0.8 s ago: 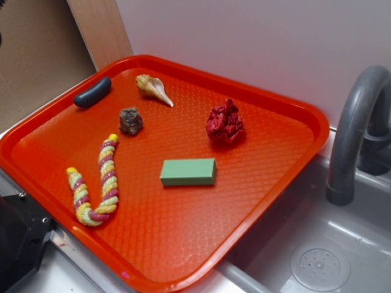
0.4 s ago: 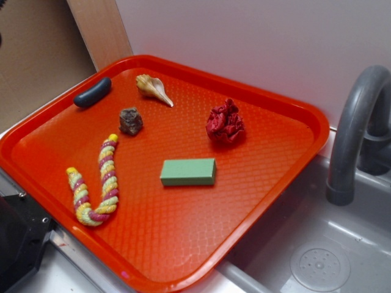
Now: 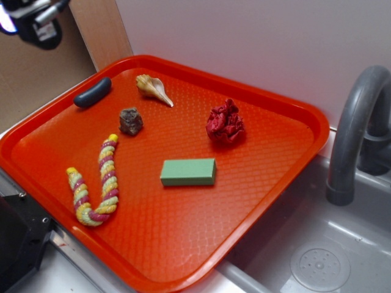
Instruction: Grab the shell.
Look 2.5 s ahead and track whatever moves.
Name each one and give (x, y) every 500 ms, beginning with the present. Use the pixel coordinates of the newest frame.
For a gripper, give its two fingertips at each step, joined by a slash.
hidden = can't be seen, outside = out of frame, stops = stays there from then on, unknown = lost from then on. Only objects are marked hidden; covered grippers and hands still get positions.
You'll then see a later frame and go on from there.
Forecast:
tan spiral seashell: (153, 89) (153, 89) (151, 89) (147, 90) (143, 90) (139, 91)
black robot gripper: (3, 32)/(42, 44) (64, 39)/(106, 39) (104, 50)/(146, 44) (111, 66)/(149, 63) (119, 81)/(152, 82) (125, 93)/(155, 98)

